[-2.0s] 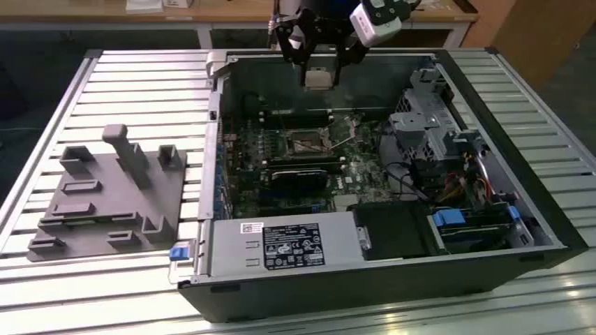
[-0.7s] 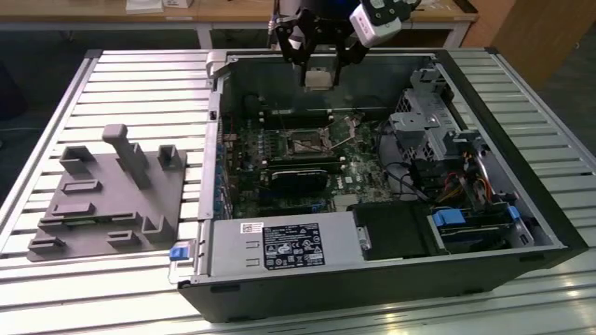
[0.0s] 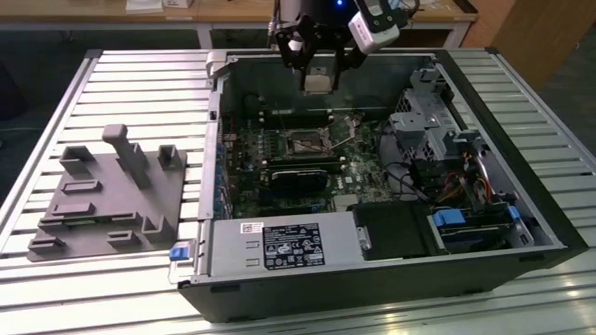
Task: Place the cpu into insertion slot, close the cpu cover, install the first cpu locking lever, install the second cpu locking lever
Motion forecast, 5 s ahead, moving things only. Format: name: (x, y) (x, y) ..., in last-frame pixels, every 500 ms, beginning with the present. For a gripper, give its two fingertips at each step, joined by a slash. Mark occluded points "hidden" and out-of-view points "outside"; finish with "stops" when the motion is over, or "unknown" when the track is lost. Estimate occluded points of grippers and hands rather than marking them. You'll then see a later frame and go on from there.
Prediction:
silver square CPU: (318, 85) (318, 87) (318, 89) (318, 91) (318, 94) (317, 96) (315, 97) (313, 99) (312, 100) stops
gripper: (331, 96)/(305, 96) (330, 99)/(304, 99) (330, 101)/(304, 101) (330, 103)/(304, 103) (330, 105)/(304, 105) (329, 106)/(304, 107) (327, 107)/(302, 108) (326, 108)/(301, 109) (324, 109)/(300, 110) stops

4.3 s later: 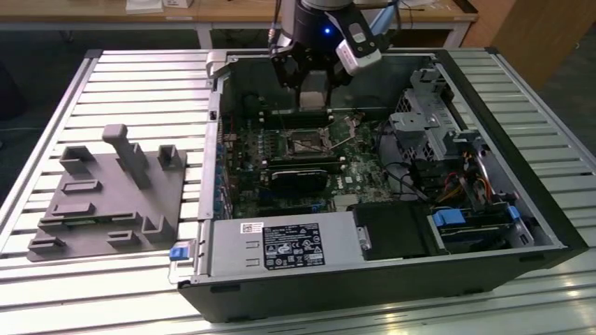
silver square CPU: (312, 100) (311, 103) (311, 105) (310, 107) (310, 109) (310, 110) (310, 111) stops
gripper: (324, 110)/(300, 111) (323, 112)/(299, 113) (322, 113)/(299, 114) (322, 115)/(298, 116) (321, 116)/(298, 117) (321, 117)/(298, 118) (321, 119)/(298, 119) (321, 120)/(298, 119) stops

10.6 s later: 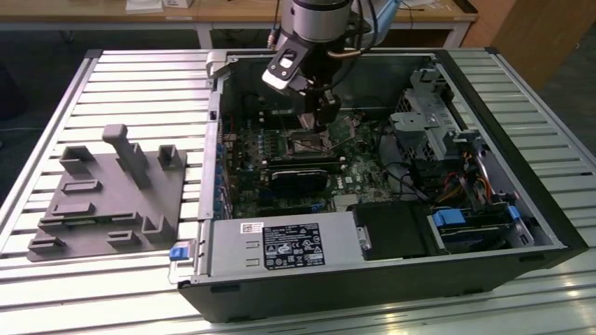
silver square CPU: (313, 121) (313, 121) (313, 123) (313, 124) (313, 125) (312, 127) (312, 129) (311, 131) stops
gripper: (319, 137)/(311, 121) (318, 138)/(312, 121) (318, 139)/(313, 122) (319, 140)/(313, 124) (318, 142)/(312, 125) (317, 143)/(312, 127) (316, 145)/(310, 129) (314, 147)/(309, 130) stops

